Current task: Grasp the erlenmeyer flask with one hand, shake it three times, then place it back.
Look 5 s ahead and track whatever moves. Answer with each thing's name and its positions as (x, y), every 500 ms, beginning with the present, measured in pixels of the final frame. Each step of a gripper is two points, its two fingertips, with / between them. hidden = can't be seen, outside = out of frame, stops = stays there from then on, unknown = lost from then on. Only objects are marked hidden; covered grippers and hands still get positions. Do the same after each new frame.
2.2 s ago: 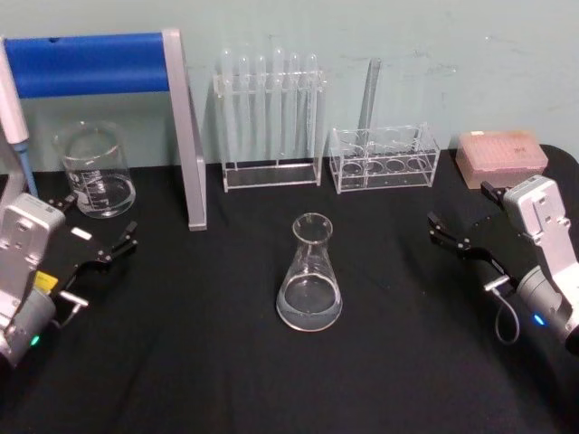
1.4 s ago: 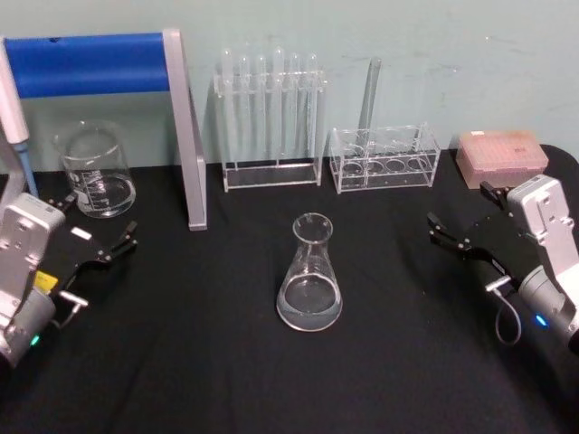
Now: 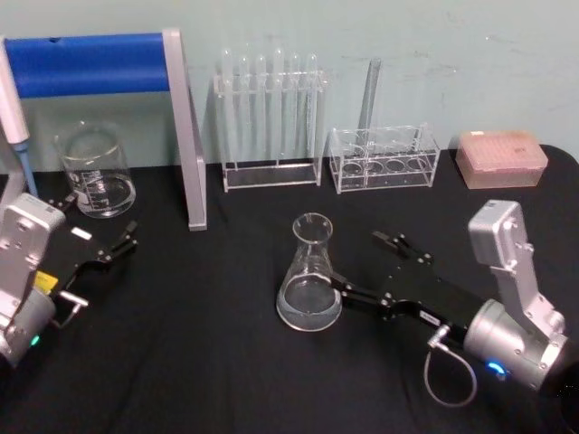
glass erlenmeyer flask: (310, 277) (310, 277) (310, 277) (310, 277) (310, 276) (310, 276) (324, 247) (342, 209) (333, 218) (296, 252) (296, 249)
robot's right gripper: (336, 276)/(376, 236) (305, 268)/(345, 229) (291, 259)/(332, 222) (287, 256)/(328, 219) (290, 252)/(323, 222) (298, 245)/(317, 228) (314, 206)/(334, 190) (340, 171)/(361, 156) (326, 180)/(347, 165) (284, 218)/(304, 199) (273, 228)/(293, 208)

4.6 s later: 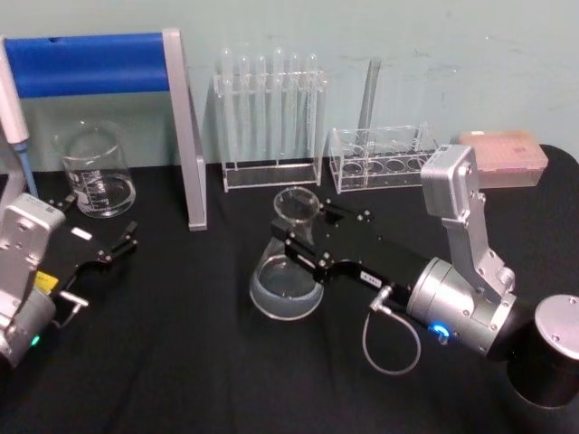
glass erlenmeyer flask: (289, 259) (298, 246) (337, 214) (383, 187) (379, 191) (338, 218) (300, 249) (309, 241) (362, 198) (390, 181) (371, 190)
robot's right gripper: (279, 223)/(298, 204) (279, 221)/(299, 202) (334, 171)/(356, 157) (386, 147)/(409, 137) (387, 149)/(410, 139) (326, 183)/(347, 169) (284, 220)/(303, 202) (295, 208)/(315, 191) (360, 159)/(382, 148) (392, 142)/(415, 132) (368, 153)/(391, 141)

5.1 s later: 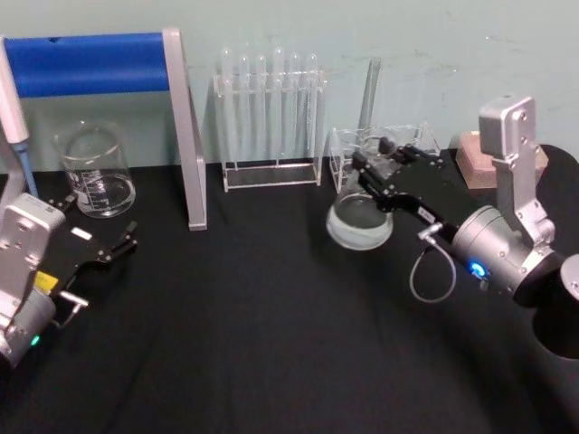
glass erlenmeyer flask: (365, 193) (322, 220) (296, 247) (312, 231) (334, 214) (355, 201) (369, 193) (353, 208) (338, 223) (329, 238) (326, 248)
robot's right gripper: (359, 157)/(381, 145) (314, 184)/(335, 169) (285, 213)/(305, 195) (303, 196)/(324, 179) (357, 158)/(379, 145) (384, 145)/(407, 135) (360, 158)/(382, 146) (342, 170)/(364, 157) (329, 188)/(350, 175) (319, 204)/(340, 190) (315, 216)/(335, 203)

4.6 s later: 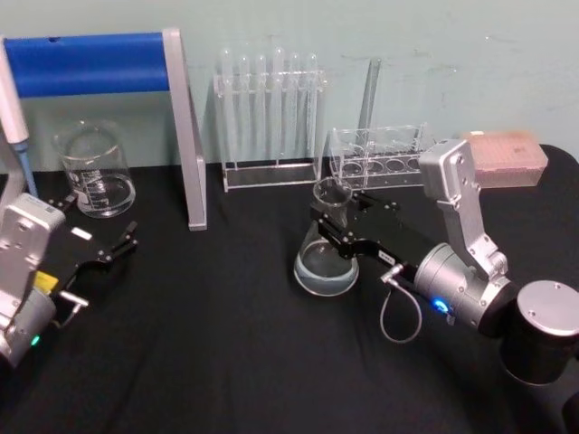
glass erlenmeyer flask: (327, 241) (326, 249) (325, 257) stops
robot's right gripper: (318, 207)/(338, 193) (315, 217)/(335, 204) (314, 223)/(334, 209) (314, 223)/(334, 210) (306, 228)/(341, 203) (305, 232)/(348, 202) (329, 262)/(370, 227) (372, 255)/(416, 222) (414, 194)/(466, 171) (409, 199)/(460, 172) (409, 198)/(461, 172)

